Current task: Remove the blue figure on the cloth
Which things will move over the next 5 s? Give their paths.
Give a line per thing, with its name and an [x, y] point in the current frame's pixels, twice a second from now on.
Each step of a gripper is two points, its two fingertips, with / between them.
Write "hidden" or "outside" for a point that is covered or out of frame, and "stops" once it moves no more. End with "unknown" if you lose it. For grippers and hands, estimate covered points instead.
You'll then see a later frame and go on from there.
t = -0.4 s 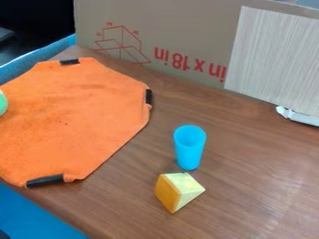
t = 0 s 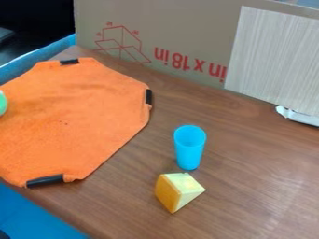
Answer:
green and white round toy: [1, 103] [1, 103] [1, 103] [1, 103] [1, 103] [2, 104] [3, 106] [4, 106] [4, 104] [13, 92] [53, 78]
black robot gripper: outside outside outside outside outside outside outside [0, 113]/[14, 105] [0, 111]/[15, 103] [6, 99]/[23, 91] [37, 87]/[66, 80]

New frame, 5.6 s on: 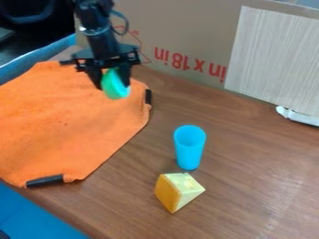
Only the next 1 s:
green and white round toy: [115, 84] [154, 87] [182, 93]
black robot gripper: [100, 89]/[127, 86] [141, 90]/[165, 88] [168, 96]/[192, 95]

